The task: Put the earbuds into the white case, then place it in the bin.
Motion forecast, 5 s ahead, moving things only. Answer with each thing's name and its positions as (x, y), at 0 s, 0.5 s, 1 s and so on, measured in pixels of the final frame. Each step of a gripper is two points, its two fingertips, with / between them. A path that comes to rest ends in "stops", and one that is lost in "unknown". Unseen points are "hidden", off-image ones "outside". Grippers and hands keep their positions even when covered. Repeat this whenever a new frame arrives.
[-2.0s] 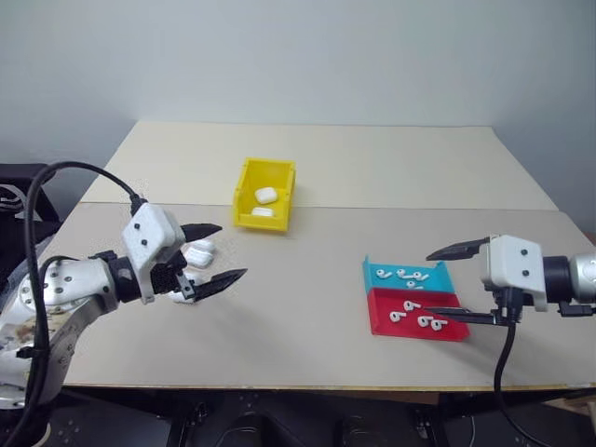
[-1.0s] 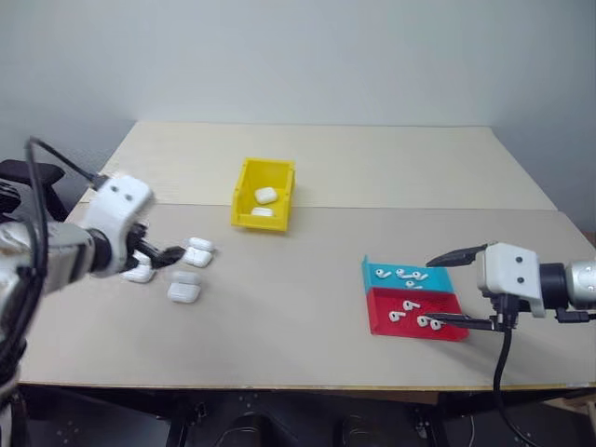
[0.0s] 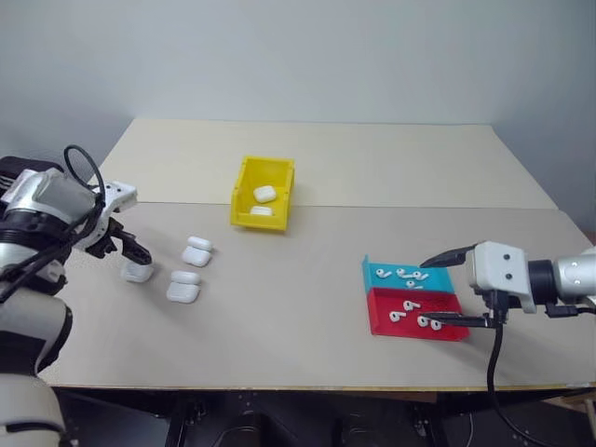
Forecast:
white earbud charging case: (139, 268) (139, 268) (139, 268) (139, 268) (139, 266) (143, 206) (237, 197) (305, 272) (312, 277) stops
left gripper: (114, 250)/(151, 261) (115, 261)/(150, 271) (119, 270)/(155, 279) (122, 270)/(156, 279) (125, 269)/(155, 277) (129, 211)/(160, 221) (226, 193)/(254, 215) (296, 255)/(321, 292) (306, 260)/(328, 297) stops
right gripper: (419, 266)/(420, 315) (417, 268)/(417, 317) (413, 270)/(414, 318) (413, 270)/(413, 318) (413, 270)/(413, 318) (416, 267)/(415, 315) (434, 274)/(447, 323) (449, 300)/(462, 338) (443, 309)/(452, 336) (438, 315)/(443, 333) (438, 318)/(441, 332)

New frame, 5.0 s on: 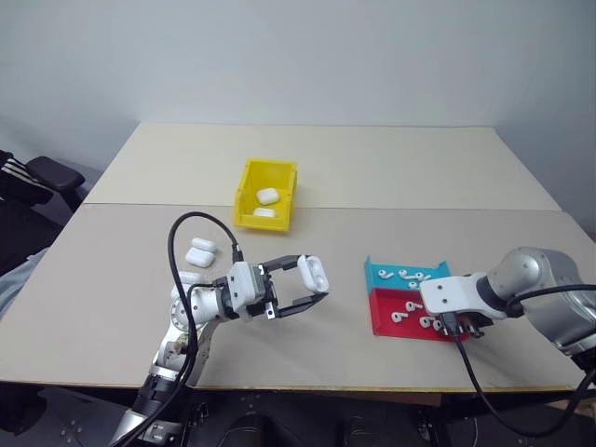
white earbud: (439, 324) (461, 372) (464, 363) stops
right gripper: (438, 318)/(441, 332) (438, 320)/(441, 331) (444, 304)/(448, 318) (429, 302)/(427, 322) (423, 309)/(420, 329) (418, 315)/(415, 333) (418, 315)/(415, 332) (418, 316)/(415, 331) (418, 316)/(415, 329) (418, 318)/(415, 326) (420, 300)/(418, 309)

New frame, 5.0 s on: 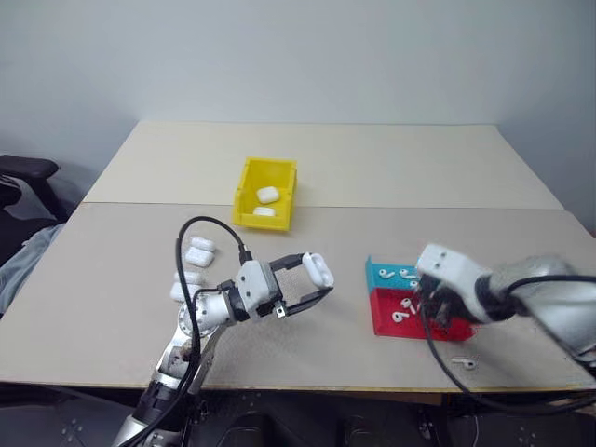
white earbud charging case: (318, 271) (334, 224) (334, 245) (341, 253) (342, 254) (341, 258) (312, 291) (316, 296) stops
white earbud: hidden (400, 170) (365, 195) (350, 226) (348, 234) (346, 248) (316, 280) (319, 286) stops
left gripper: (311, 255)/(333, 288) (324, 213)/(359, 250) (328, 228)/(354, 277) (335, 235)/(359, 285) (336, 237)/(359, 286) (336, 241)/(358, 290) (308, 271)/(324, 315) (312, 277)/(328, 320) stops
right gripper: (420, 300)/(418, 309) (400, 156)/(390, 173) (361, 182)/(356, 200) (346, 212)/(342, 232) (345, 222)/(341, 241) (347, 220)/(344, 256) (406, 234)/(406, 259) (415, 259)/(415, 275) (414, 266)/(415, 280) stops

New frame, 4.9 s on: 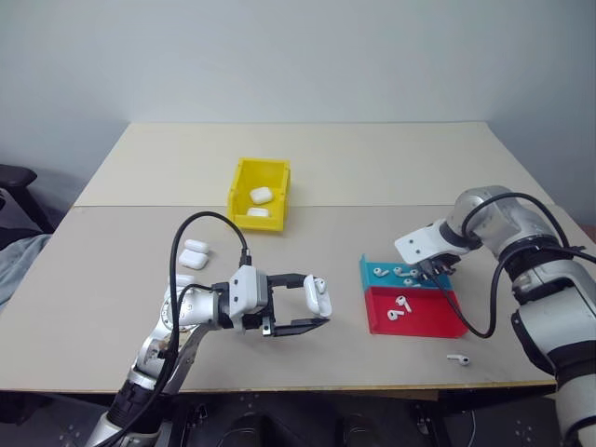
white earbud charging case: (318, 296) (318, 296) (319, 295) (320, 294) (321, 292) (331, 273) (350, 246) (355, 243) (353, 245) (353, 246) (353, 251)
white earbud: (320, 285) (321, 285) (321, 284) (322, 283) (324, 281) (334, 262) (354, 234) (359, 231) (357, 233) (356, 235) (355, 239)
white earbud: (417, 274) (417, 274) (417, 274) (417, 268) (416, 261) (421, 209) (408, 193) (381, 231) (368, 242) (362, 251) (360, 261)
left gripper: (314, 277)/(331, 320) (315, 277)/(331, 320) (316, 277)/(332, 319) (316, 275)/(333, 317) (317, 274)/(334, 315) (325, 256)/(346, 298) (343, 229)/(368, 274) (348, 227)/(373, 271) (347, 229)/(371, 272) (347, 230)/(370, 273) (348, 232)/(368, 278)
right gripper: (414, 268)/(415, 278) (414, 268)/(415, 278) (414, 268)/(415, 278) (414, 263)/(414, 273) (412, 255)/(413, 266) (419, 201)/(416, 215) (411, 183)/(403, 198) (385, 221)/(377, 235) (371, 232)/(363, 245) (367, 240)/(359, 256) (363, 240)/(356, 253)

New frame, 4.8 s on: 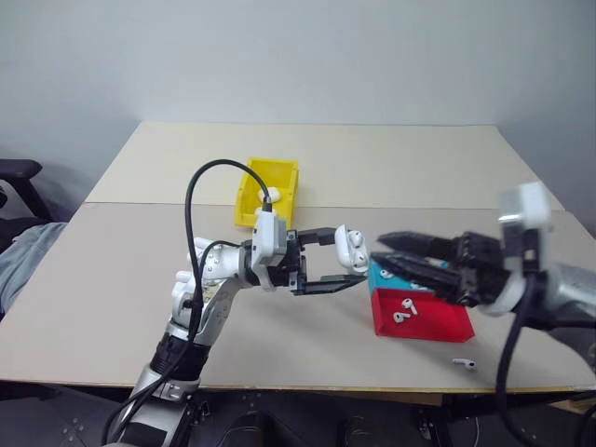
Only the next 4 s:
left gripper: (346, 232)/(367, 277) (349, 233)/(369, 280) (350, 234)/(369, 280) (346, 231)/(363, 276) (345, 230)/(363, 275) (347, 232)/(365, 275) (306, 199)/(327, 221) (261, 176)/(293, 179) (287, 157)/(318, 182)
right gripper: (377, 238)/(369, 255) (341, 242)/(337, 251) (338, 240)/(336, 246) (346, 231)/(345, 236) (343, 227)/(342, 232) (340, 226)/(339, 231) (355, 207)/(354, 211) (365, 217)/(364, 221) (381, 240)/(380, 245)

